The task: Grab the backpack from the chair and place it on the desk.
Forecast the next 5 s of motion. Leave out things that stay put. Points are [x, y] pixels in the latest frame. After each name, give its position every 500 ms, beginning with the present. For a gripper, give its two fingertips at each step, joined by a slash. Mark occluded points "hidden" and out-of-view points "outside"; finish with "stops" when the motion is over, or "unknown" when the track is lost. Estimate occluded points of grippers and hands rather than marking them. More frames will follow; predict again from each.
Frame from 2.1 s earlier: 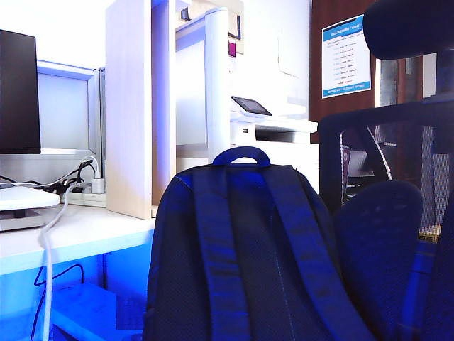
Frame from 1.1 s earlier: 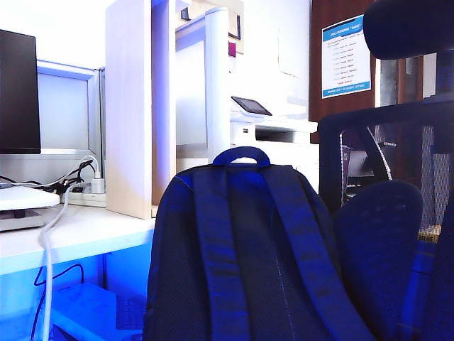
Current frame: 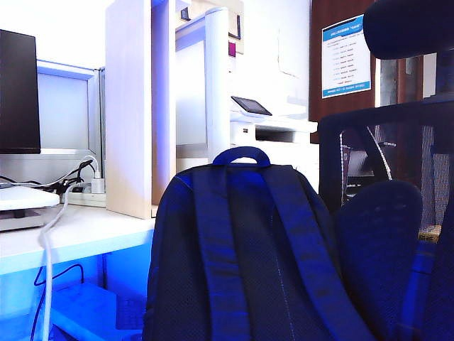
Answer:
dark blue backpack: [248, 261] [248, 261] [248, 261] [248, 261] [248, 261] [248, 261] [248, 261] [249, 260] [245, 253] [222, 226] [168, 113]
robot's left gripper: outside outside outside [54, 12]/outside [106, 129]/[137, 103] [146, 164]/[173, 146] [180, 186]/[203, 171] [198, 201]/[212, 195] [206, 173]/[208, 172] [191, 117]/[193, 116] outside
robot's right gripper: outside outside outside outside outside/[427, 9] [370, 5]/[411, 56] [360, 41]/[400, 87] [357, 53]/[397, 98] [346, 43]/[382, 93] [339, 10]/[366, 72] outside/[364, 30]

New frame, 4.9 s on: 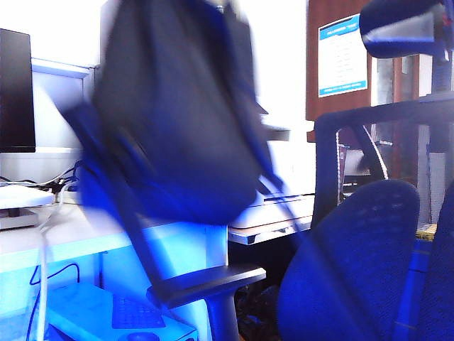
dark blue backpack: [179, 115] [81, 101] [17, 107] [9, 119] [29, 158] [40, 178] stops
robot's right gripper: outside/[365, 34] outside outside outside outside outside outside outside outside outside outside

